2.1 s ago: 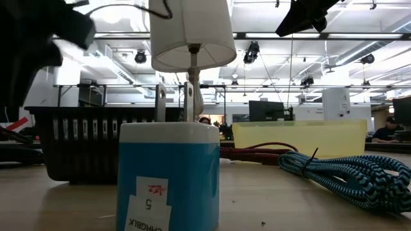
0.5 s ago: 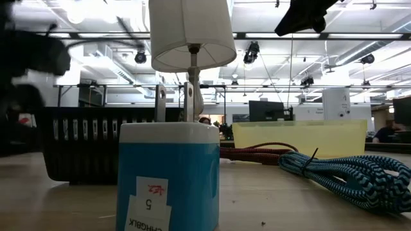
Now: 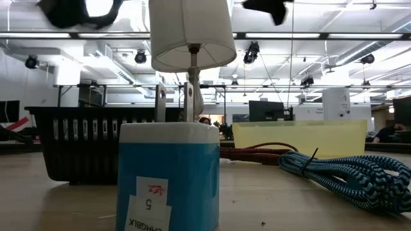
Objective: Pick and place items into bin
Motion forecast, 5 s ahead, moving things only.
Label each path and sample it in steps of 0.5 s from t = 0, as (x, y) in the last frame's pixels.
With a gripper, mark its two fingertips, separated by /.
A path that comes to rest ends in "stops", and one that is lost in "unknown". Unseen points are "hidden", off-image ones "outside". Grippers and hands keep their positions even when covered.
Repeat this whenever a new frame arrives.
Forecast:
black coiled cable: hidden hidden hidden hidden hidden hidden hidden (245, 59) (271, 94) hidden hidden
robot's right gripper: outside/(239, 5) outside outside outside outside outside outside (260, 60)/(260, 60) (281, 91)/(282, 91) (271, 80)/(277, 85) (263, 55)/(259, 71)

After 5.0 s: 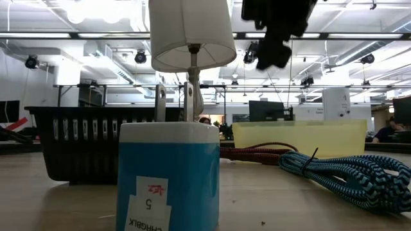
red braided cable: (254, 154) (254, 154) (254, 154) (261, 125) (281, 93) hidden hidden hidden hidden hidden hidden
blue braided cable: (349, 179) (349, 179) (349, 179) (349, 179) (349, 179) (349, 179) (349, 179) (349, 179) (351, 179) (326, 157) (258, 101)
robot's right gripper: (263, 55)/(259, 71) (274, 137)/(273, 144) (271, 155)/(271, 156) (285, 123)/(285, 123) (302, 93)/(302, 93) (303, 97)/(306, 96) (278, 28)/(265, 40) (312, 96)/(275, 101) (318, 155)/(279, 151) (318, 170)/(312, 169) (275, 107)/(275, 107)

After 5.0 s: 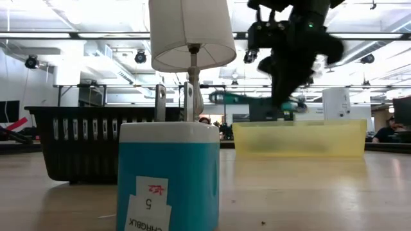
blue braided cable: (258, 101) (283, 88) (283, 109) (283, 131) (284, 148) stops
dark cable with purple band: hidden hidden hidden hidden hidden hidden hidden hidden hidden (129, 86) (154, 54)
robot's left gripper: outside outside outside (82, 75)/(81, 71) (75, 128)/(74, 122) (80, 150)/(79, 145) (86, 163)/(84, 158) (88, 161)/(87, 160) (89, 142)/(89, 142) (132, 69)/(132, 69) (145, 49)/(145, 49)
robot's right gripper: (275, 107)/(275, 107) (292, 92)/(293, 93) (287, 85)/(293, 89) (286, 84)/(293, 89) (286, 84)/(293, 89) (286, 84)/(293, 89) (286, 84)/(293, 89) (286, 84)/(293, 89) (264, 61)/(270, 73) (238, 19)/(235, 34) (199, 29)/(201, 46)

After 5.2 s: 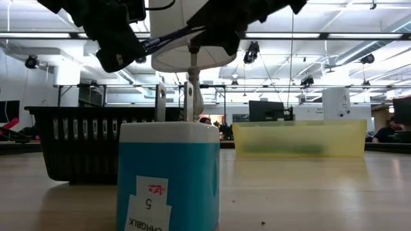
dark cable with purple band: (164, 40) (165, 42) (175, 47) (220, 77) (265, 107) (318, 149) stops
robot's left gripper: (144, 49)/(144, 49) (143, 51)/(143, 51) (142, 52)/(141, 50) (139, 64)/(135, 44) (139, 65)/(134, 43) (136, 63)/(130, 39) (133, 67)/(127, 44) (131, 71)/(124, 49) stops
robot's right gripper: (188, 27)/(190, 42) (188, 39)/(189, 44) (201, 47)/(201, 47) (261, 83)/(261, 83) (285, 82)/(285, 82) (292, 84)/(297, 89) outside/(309, 30) outside outside outside outside

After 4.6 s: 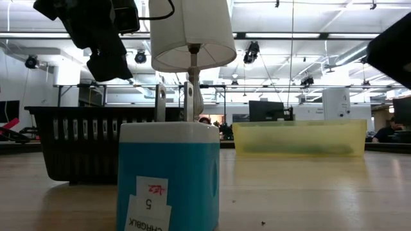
black charger block: hidden hidden hidden hidden hidden (408, 178) (403, 179) (396, 179) (379, 172) (297, 116) (209, 53)
robot's left gripper: (130, 71)/(124, 49) (131, 72)/(124, 49) (131, 71)/(124, 49) (131, 71)/(124, 49) (130, 72)/(124, 49) (130, 72)/(124, 50) (130, 72)/(124, 50) (130, 72)/(124, 50) (130, 72)/(124, 50) (134, 67)/(129, 43) (168, 37)/(172, 7)
robot's right gripper: outside outside outside outside outside outside outside outside/(364, 178) outside/(372, 170) (285, 102)/(274, 105) (202, 45)/(206, 45)

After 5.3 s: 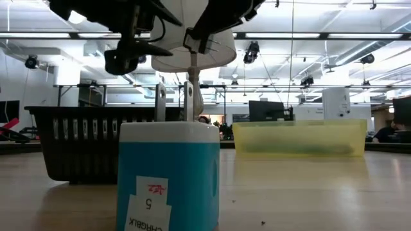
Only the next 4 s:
black charger block: (196, 41) (194, 40) (192, 40) (191, 44) (185, 39) (151, 56) (101, 93) (100, 101) hidden
robot's left gripper: (172, 48)/(179, 21) (189, 47)/(195, 19) (193, 46)/(198, 26) (193, 45)/(197, 29) (191, 43)/(194, 28) (153, 53)/(157, 40) (106, 88)/(111, 82) (107, 96)/(113, 94) (105, 107)/(114, 109)
robot's right gripper: (194, 38)/(199, 37) (192, 38)/(196, 37) (189, 35)/(192, 34) (188, 37)/(192, 36) (188, 38)/(197, 36) (211, 62)/(219, 59) (213, 64)/(220, 62) stops

